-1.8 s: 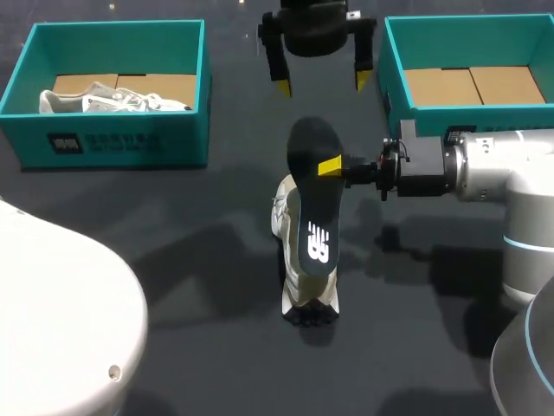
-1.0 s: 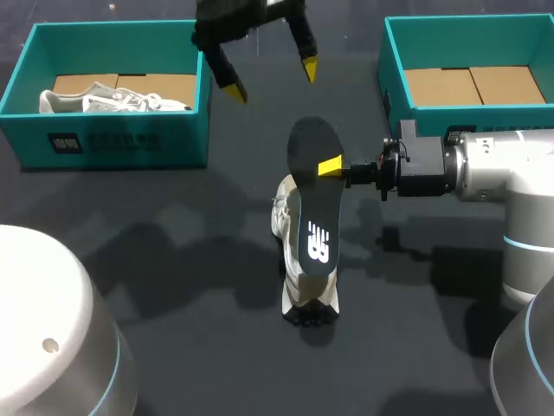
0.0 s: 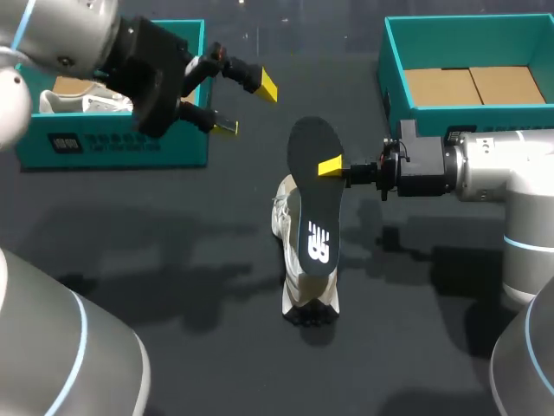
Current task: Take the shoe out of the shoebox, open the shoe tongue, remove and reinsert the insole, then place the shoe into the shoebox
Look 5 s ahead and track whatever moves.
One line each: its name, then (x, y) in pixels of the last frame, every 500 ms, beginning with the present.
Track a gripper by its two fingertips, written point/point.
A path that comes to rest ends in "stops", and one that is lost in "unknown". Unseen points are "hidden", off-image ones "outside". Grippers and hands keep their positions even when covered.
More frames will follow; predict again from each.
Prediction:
black insole with white logo: (316, 196) (314, 192) (311, 189) (307, 185) (303, 187) (300, 191) (296, 194) (295, 194) (297, 196) (287, 202) (275, 209)
robot's left gripper: (273, 100)/(238, 129) (264, 130)/(243, 157) (254, 141)/(251, 164) (259, 148)/(259, 179) (266, 141)/(265, 174) (282, 148)/(281, 168) (293, 149)/(291, 164) (299, 152)/(298, 162) (301, 157)/(301, 158) (293, 160)/(293, 162) (282, 173)/(282, 175)
robot's right gripper: (318, 170)/(318, 172) (315, 169)/(315, 171) (312, 165)/(312, 168) (308, 161)/(308, 163) (304, 162)/(304, 164) (302, 165)/(302, 167) (296, 167)/(296, 169) (295, 168)/(296, 170) (297, 169)/(297, 171) (313, 152)/(313, 176) (325, 146)/(326, 171)

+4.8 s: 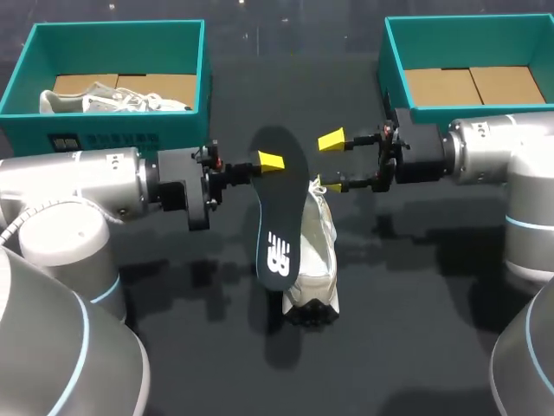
black insole with white logo: (280, 206) (267, 214) (267, 217) (259, 204) (274, 196) (277, 208) (280, 222) (286, 231) (291, 240) (293, 245) (293, 247)
robot's left gripper: (283, 166)/(283, 168) (274, 173)/(274, 176) (281, 180)/(281, 183) (278, 174)/(278, 177) (291, 181)/(291, 184) (297, 205)/(297, 209) (299, 219)/(299, 223) (302, 228)/(302, 231) (305, 232)/(305, 236) (307, 242)/(307, 246) (307, 244)/(307, 247)
robot's right gripper: (318, 145)/(317, 178) (338, 156)/(342, 168) (353, 173)/(357, 168) (354, 182)/(361, 169) (364, 216)/(370, 186) (373, 238)/(375, 199) (374, 251)/(375, 210) (370, 255)/(373, 214) (369, 259)/(367, 219) (357, 281)/(357, 234) (354, 288)/(354, 241)

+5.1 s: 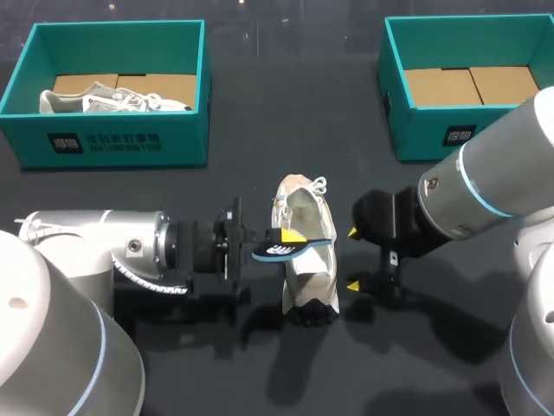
black insole with white logo: (293, 248) (293, 253) (294, 258) (297, 262) (304, 259) (308, 255) (309, 250) stops
robot's left gripper: (306, 245)/(306, 248) (304, 249)/(304, 252) (306, 255)/(305, 258) (309, 259)/(309, 262) (314, 256)/(314, 259) (315, 255)/(315, 259) (313, 253)/(313, 256) (311, 252)/(311, 255) (307, 248)/(307, 251) (310, 240)/(309, 253) (315, 239)/(314, 256)
robot's right gripper: (352, 289)/(353, 242) (342, 288)/(344, 242) stops

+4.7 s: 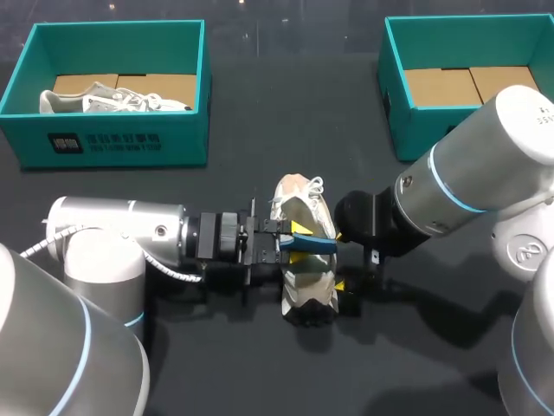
robot's left gripper: (312, 238)/(311, 254) (318, 239)/(317, 259) (324, 244)/(323, 258) (318, 248)/(317, 251) (314, 246)/(313, 249) (319, 238)/(317, 256) (318, 253)/(318, 255) (314, 247)/(314, 250) (318, 235)/(316, 259) (315, 254)/(314, 257) (316, 247)/(316, 250)

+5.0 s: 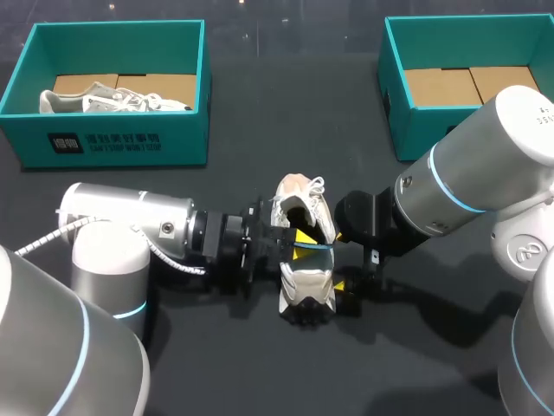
robot's left gripper: (316, 247)/(316, 250) (314, 243)/(311, 262) (313, 248)/(313, 251) (317, 241)/(313, 259) (312, 256)/(311, 259) (315, 249)/(312, 257) (312, 243)/(307, 260) (297, 244)/(290, 261) (264, 243)/(252, 260) (228, 232)/(227, 232) (241, 241)/(241, 241)
robot's right gripper: (339, 289)/(340, 245) (339, 289)/(340, 245) (339, 289)/(340, 245) (339, 289)/(340, 245) (339, 289)/(340, 245) (339, 289)/(340, 245) (339, 289)/(340, 245) (363, 279)/(364, 236) (390, 274)/(381, 230) (391, 275)/(383, 230) (406, 265)/(402, 222)

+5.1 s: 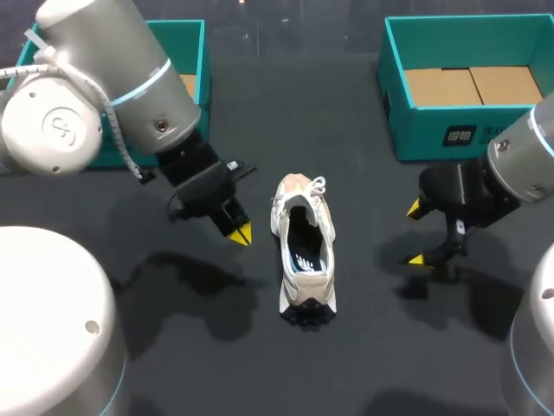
robot's left gripper: (247, 242)/(247, 242) (270, 239)/(270, 240) (281, 261)/(281, 261) (291, 266)/(291, 266) (293, 278)/(293, 278) (297, 277)/(297, 277) (298, 287)/(298, 287) (309, 284)/(309, 284) (305, 291)/(305, 291) (301, 277)/(301, 277) (307, 286)/(307, 286)
robot's right gripper: (415, 264)/(413, 221) (446, 267)/(444, 224) stops

